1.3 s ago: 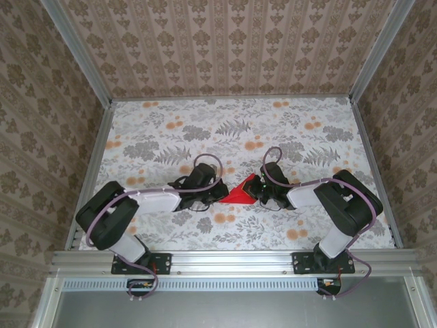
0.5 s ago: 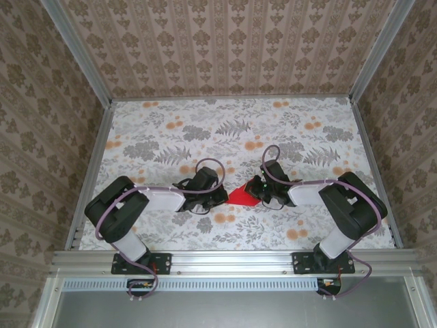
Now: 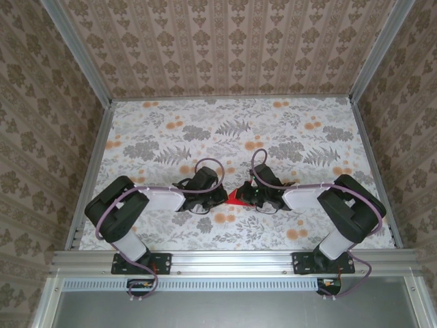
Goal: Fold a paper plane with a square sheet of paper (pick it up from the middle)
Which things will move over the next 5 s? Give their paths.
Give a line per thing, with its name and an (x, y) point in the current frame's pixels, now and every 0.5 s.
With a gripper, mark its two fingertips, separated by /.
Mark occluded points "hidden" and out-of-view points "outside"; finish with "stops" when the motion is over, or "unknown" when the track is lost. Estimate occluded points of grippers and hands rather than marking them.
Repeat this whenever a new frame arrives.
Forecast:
robot's left gripper: (225, 198)/(225, 198) (225, 198)/(225, 198) (225, 198)/(225, 198) (225, 198)/(225, 198) (225, 198)/(225, 198) (225, 198)/(225, 198) (215, 186)/(226, 183) (180, 187)/(203, 182) (168, 193)/(190, 186) (174, 192)/(195, 185) (181, 192)/(201, 185)
robot's right gripper: (236, 196)/(236, 196) (232, 196)/(232, 196) (254, 190)/(254, 190) (248, 188)/(248, 189) (249, 191)/(249, 191) (278, 186)/(278, 186) (267, 186)/(272, 189) (222, 194)/(227, 195) (221, 202)/(226, 202) (236, 209)/(244, 208) (256, 193)/(265, 198)

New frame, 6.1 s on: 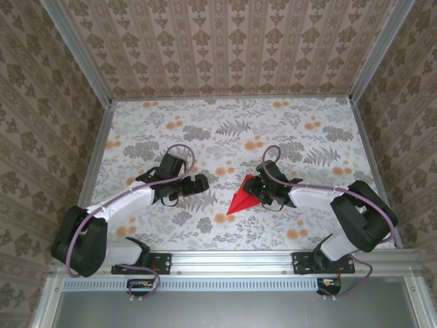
red folded paper: (247, 194) (246, 191) (244, 187) (238, 176) (233, 166) (218, 169) (201, 173) (207, 181) (209, 182) (213, 185) (222, 189)
robot's left gripper: (184, 192)/(205, 185) (186, 192)/(206, 185) (198, 187)/(214, 179) (219, 176)/(226, 171) (226, 170)/(227, 170) (213, 172)/(213, 172) (195, 176)/(195, 176) (212, 180)/(222, 179) (178, 176)/(195, 169) (163, 183)/(182, 174) (168, 184)/(187, 175)
robot's right gripper: (245, 188)/(252, 193) (242, 187)/(246, 190) (241, 178)/(241, 178) (232, 166)/(232, 166) (232, 165)/(232, 166) (245, 165)/(255, 171) (259, 179)/(274, 185) (261, 188)/(276, 193) (214, 194)/(224, 195) (203, 195)/(212, 195) (227, 207)/(235, 203)

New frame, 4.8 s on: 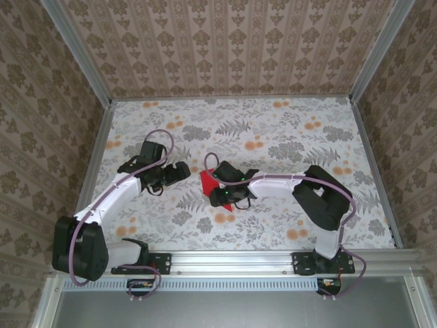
red folded paper: (216, 187) (230, 191) (231, 191) (232, 191) (233, 191) (234, 190) (236, 189) (235, 189) (233, 189) (229, 191) (227, 192)
robot's left gripper: (167, 182)/(186, 173) (174, 186)/(192, 177) (194, 190)/(208, 181) (209, 198)/(221, 190) (220, 197)/(227, 192) (226, 194)/(227, 192) (229, 192)/(229, 192) (230, 190)/(230, 190) (229, 190)/(229, 190) (222, 187)/(226, 184) (207, 181)/(215, 175)
robot's right gripper: (214, 201)/(222, 199) (229, 202)/(238, 200) (232, 198)/(240, 200) (235, 195)/(241, 198) (236, 194)/(242, 198) (234, 194)/(242, 198) (237, 192)/(247, 188) (235, 207)/(244, 198) (235, 202)/(240, 196) (236, 197)/(236, 196) (232, 200)/(232, 200)

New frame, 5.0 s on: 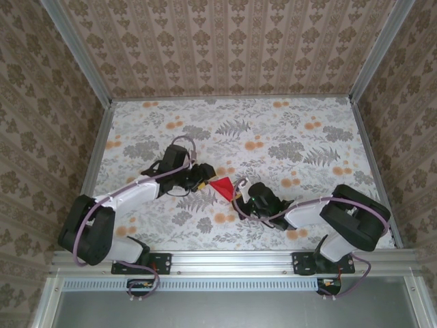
robot's left gripper: (207, 182)/(215, 175) (213, 188)/(219, 184) (220, 188)/(224, 185) (222, 188)/(225, 186) (223, 191)/(226, 189) (223, 193)/(225, 192) (223, 194)/(225, 193) (223, 194)/(225, 193) (224, 189)/(227, 187) (226, 193)/(228, 192) (227, 194)/(229, 193)

